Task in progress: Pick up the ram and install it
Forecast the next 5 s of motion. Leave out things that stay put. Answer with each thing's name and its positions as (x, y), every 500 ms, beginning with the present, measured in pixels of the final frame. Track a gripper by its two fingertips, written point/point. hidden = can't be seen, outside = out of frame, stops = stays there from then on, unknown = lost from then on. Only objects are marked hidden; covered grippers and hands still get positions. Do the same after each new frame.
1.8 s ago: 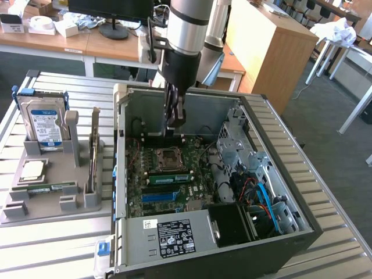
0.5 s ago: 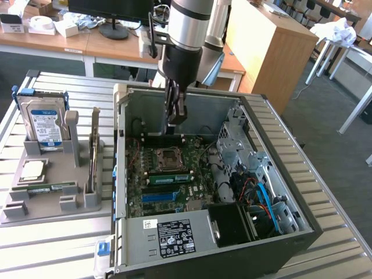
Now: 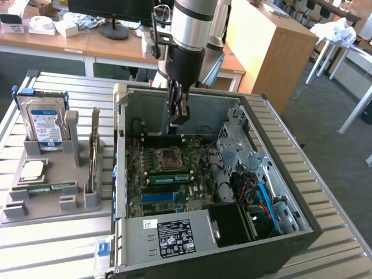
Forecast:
black robot gripper: (172, 134)/(172, 133) (176, 134)/(176, 133) (180, 134)/(179, 133) (183, 135)/(182, 133) stops

